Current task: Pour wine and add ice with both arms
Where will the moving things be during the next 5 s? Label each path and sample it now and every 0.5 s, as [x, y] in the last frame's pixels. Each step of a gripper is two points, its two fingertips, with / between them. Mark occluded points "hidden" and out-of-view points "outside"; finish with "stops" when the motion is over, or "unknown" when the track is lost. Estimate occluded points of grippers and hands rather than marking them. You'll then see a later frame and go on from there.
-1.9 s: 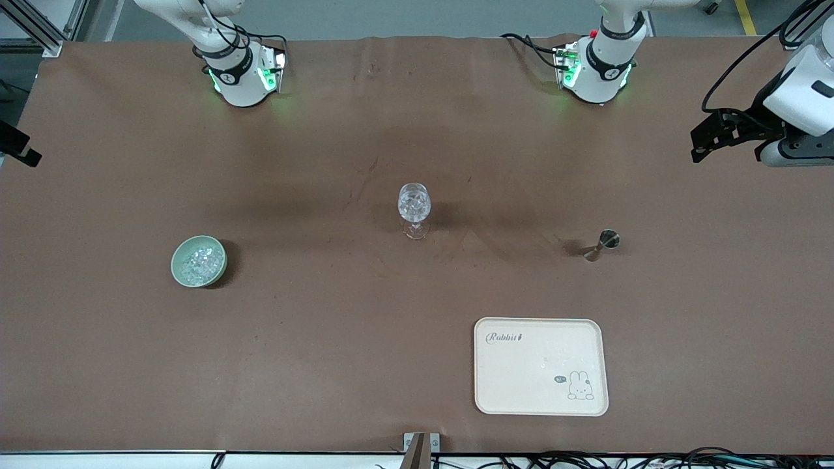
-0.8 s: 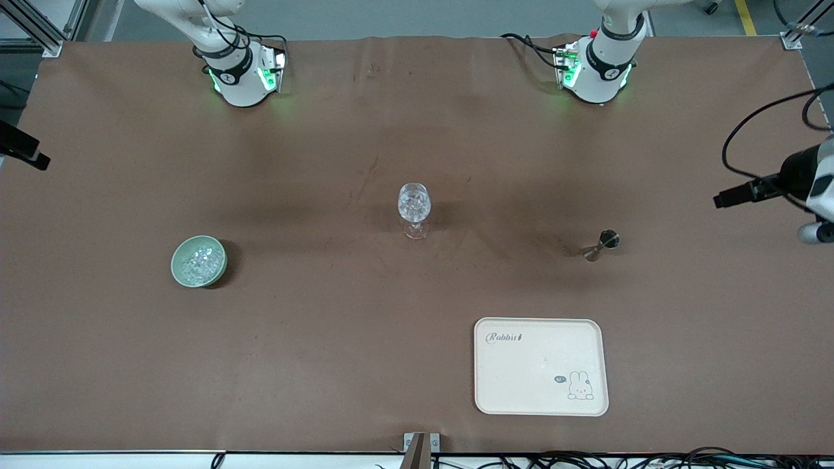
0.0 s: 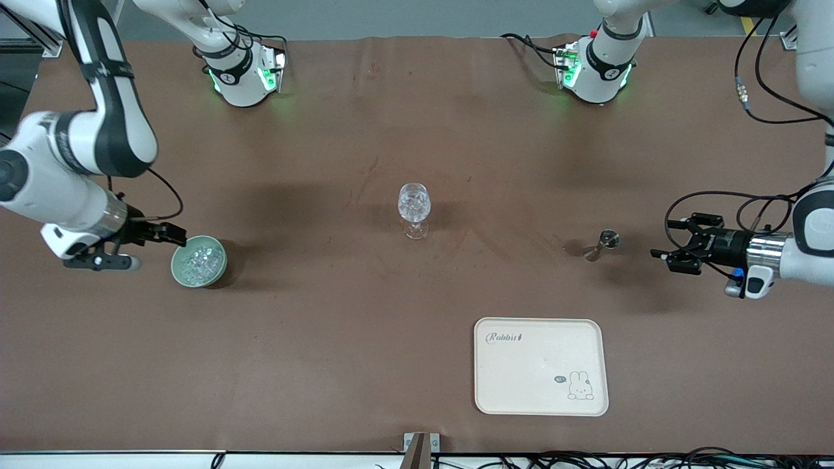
metal jigger: [602, 245] [602, 245] [602, 245] [602, 245] [602, 245] [602, 245] [601, 245] [597, 244] [588, 244] [583, 243] [568, 236]
clear ice cube: [208, 254] [208, 254] [208, 254] [208, 254] [208, 254] [208, 254] [208, 254] [208, 254] [193, 254] [128, 236] [59, 190]
robot's left gripper: [652, 251]/[667, 224] [628, 260]/[636, 232] [612, 261]/[619, 235] [600, 259]/[606, 236] [595, 257]/[600, 238] [594, 254]/[598, 240] [594, 253]/[597, 241] [592, 250]/[594, 243] [584, 249]/[585, 243] [582, 249]/[584, 242] [562, 245]/[564, 238]
robot's right gripper: [142, 241]/[181, 242] [167, 256]/[200, 254] [181, 256]/[205, 254] [188, 256]/[206, 254] [189, 256]/[206, 254] [192, 255]/[207, 253] [193, 257]/[207, 256] [195, 258]/[204, 257] [182, 256]/[191, 255] [115, 237]/[126, 238] [45, 184]/[58, 186]

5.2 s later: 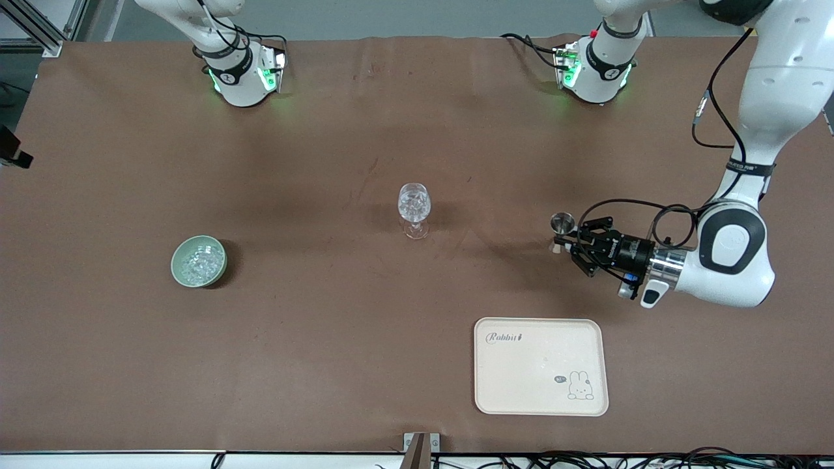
metal jigger: [560, 232] [510, 212] [473, 195] [453, 186] [438, 184] [432, 183] [430, 182] [428, 182] [428, 186] [426, 186] [456, 217]
clear ice cube: [30, 165] [27, 167] [35, 165] [33, 166] [32, 168] [31, 168] [31, 169] [31, 169] [31, 169] [31, 169] [53, 167]
robot's left gripper: [555, 238]/[558, 230] [511, 219]/[514, 211] [475, 205]/[479, 196] [460, 198]/[463, 189] [446, 197]/[449, 189] [443, 195]/[446, 187] [443, 196]/[446, 187] [440, 195]/[443, 186] [441, 197]/[444, 189] [439, 200]/[442, 192] [453, 216]/[456, 207]

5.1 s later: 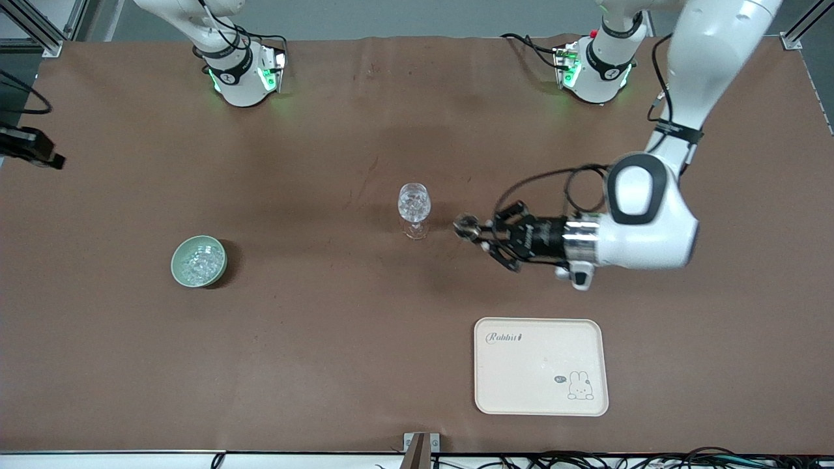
metal jigger: [469, 231] [527, 300] [555, 336] [564, 351] stops
clear ice cube: [63, 165] [185, 161] [287, 160] [364, 165] [414, 177] [424, 186] [426, 188] stops
robot's left gripper: [471, 238]/[473, 228] [520, 313]/[519, 303] [557, 346]/[554, 337] [562, 358]/[558, 349] [563, 360]/[559, 352] [567, 364]/[559, 349] [603, 372]/[586, 335] [648, 330]/[649, 292] [676, 286]/[700, 255] [682, 241]/[728, 229] [709, 186]/[767, 181]
robot's right gripper: [47, 162]/[61, 164] [174, 151]/[187, 154] [275, 157]/[287, 161] [349, 156]/[360, 161] [396, 172]/[406, 176] [408, 179]/[418, 183] [411, 181]/[420, 184] [411, 184]/[421, 188] [412, 185]/[421, 188] [411, 185]/[421, 188] [405, 182]/[427, 190]

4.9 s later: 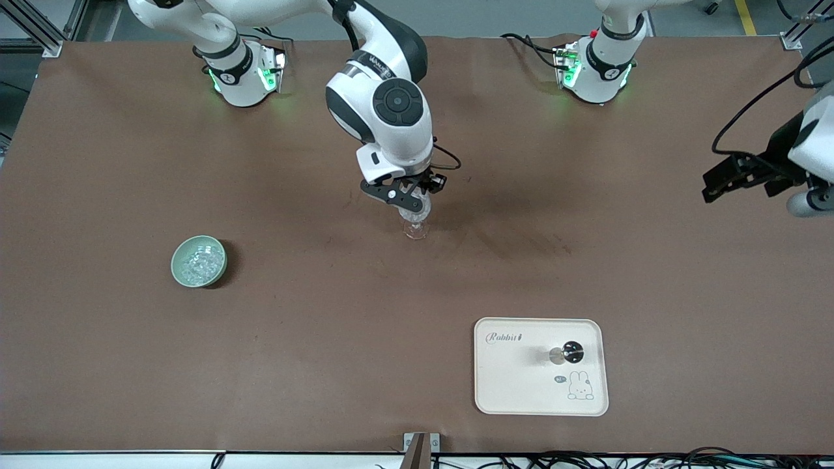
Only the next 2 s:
robot's left gripper: [706, 198]/[763, 193] [698, 158]/[753, 153] stops
robot's right gripper: [408, 184]/[424, 190] [392, 181]/[428, 196] [306, 174]/[346, 197] [179, 185]/[224, 210] [57, 159]/[110, 176]

